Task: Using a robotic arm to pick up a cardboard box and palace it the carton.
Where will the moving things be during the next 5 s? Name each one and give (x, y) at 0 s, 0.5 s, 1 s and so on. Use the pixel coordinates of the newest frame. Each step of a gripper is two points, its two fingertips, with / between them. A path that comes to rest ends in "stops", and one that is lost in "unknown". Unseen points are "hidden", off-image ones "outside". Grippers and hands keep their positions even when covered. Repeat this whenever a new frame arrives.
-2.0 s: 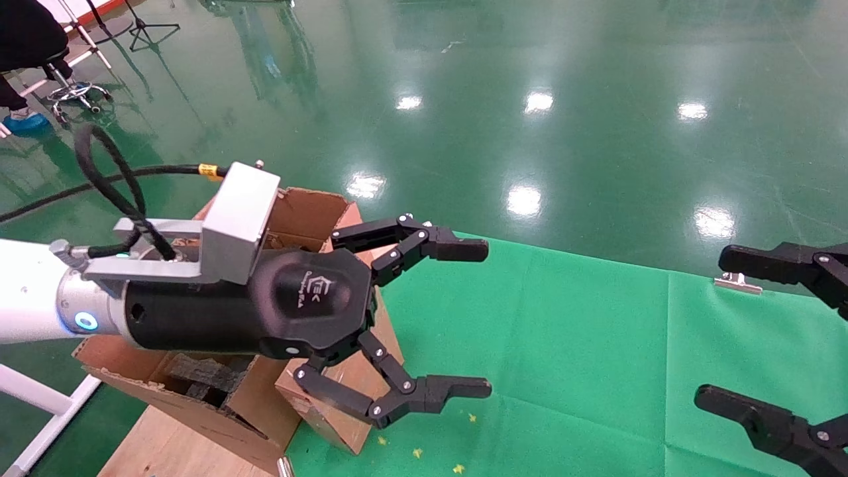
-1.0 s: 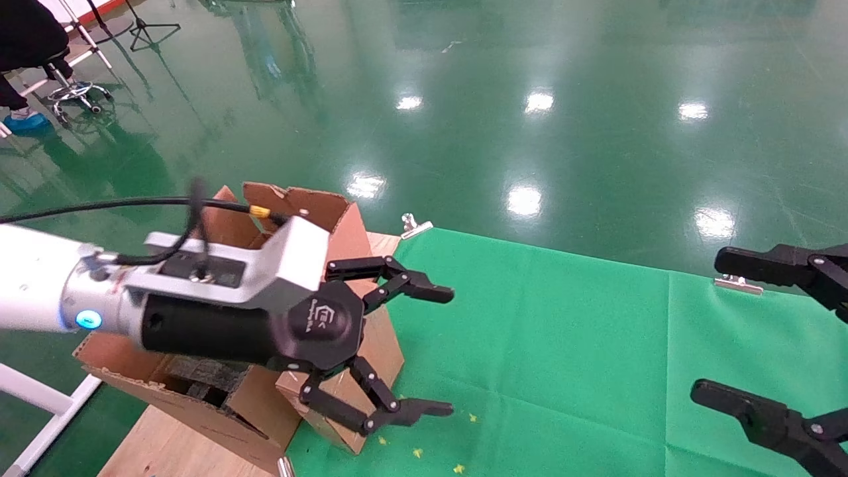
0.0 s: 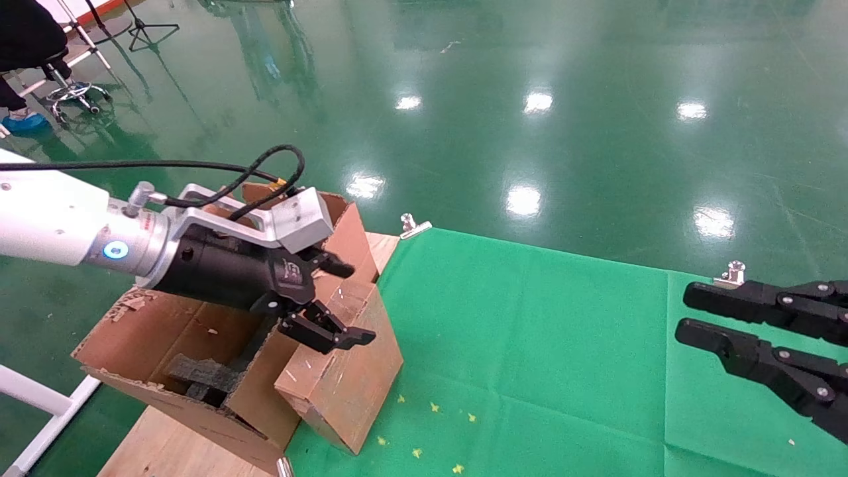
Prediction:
small brown cardboard box: (341, 363) (343, 363) (333, 360) (341, 363) (341, 363) (341, 363) (342, 364) (339, 334) (269, 223) (185, 235) (183, 280)
robot's left gripper: (373, 338)/(365, 279) (355, 319)/(331, 278) (364, 308)/(334, 273) (369, 335)/(340, 299) (367, 347)/(340, 309) (367, 346)/(341, 309) (368, 343)/(346, 313) (368, 302)/(357, 286) (289, 171)/(278, 159) (205, 196)/(194, 186) (190, 240)/(179, 232)
robot's right gripper: (818, 380)/(827, 326) (815, 358)/(817, 343) (815, 353)/(816, 347) (815, 353)/(816, 347) (815, 353)/(816, 346) (815, 358)/(818, 342) (819, 382)/(828, 324) (839, 419)/outside outside stops

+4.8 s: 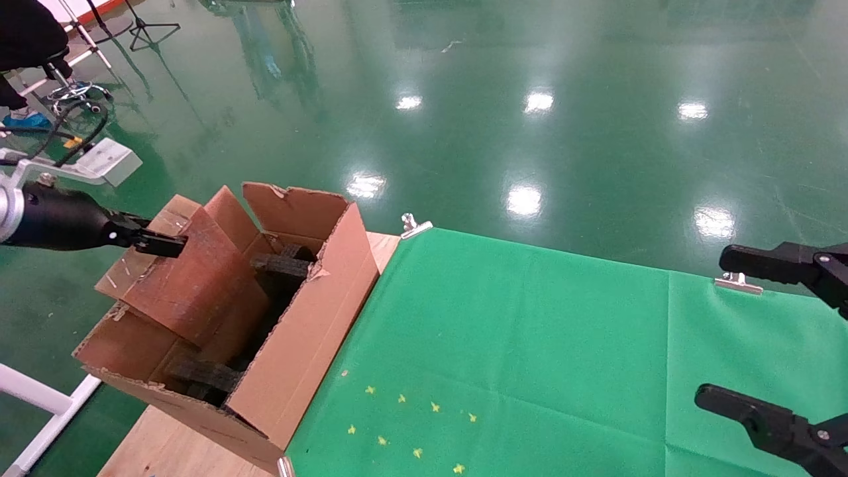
small brown cardboard box: (180, 272) (187, 293) (197, 310) (203, 315) (223, 329) (246, 347) stops
robot's left gripper: (194, 226)/(183, 217) (192, 260)/(181, 253) (207, 290)/(197, 285) (211, 297)/(200, 292) (216, 295)/(197, 286) (239, 230)/(211, 210) (249, 213)/(218, 184) (301, 219)/(275, 186) (366, 234)/(345, 194) (430, 271)/(415, 212) (476, 348)/(472, 248)

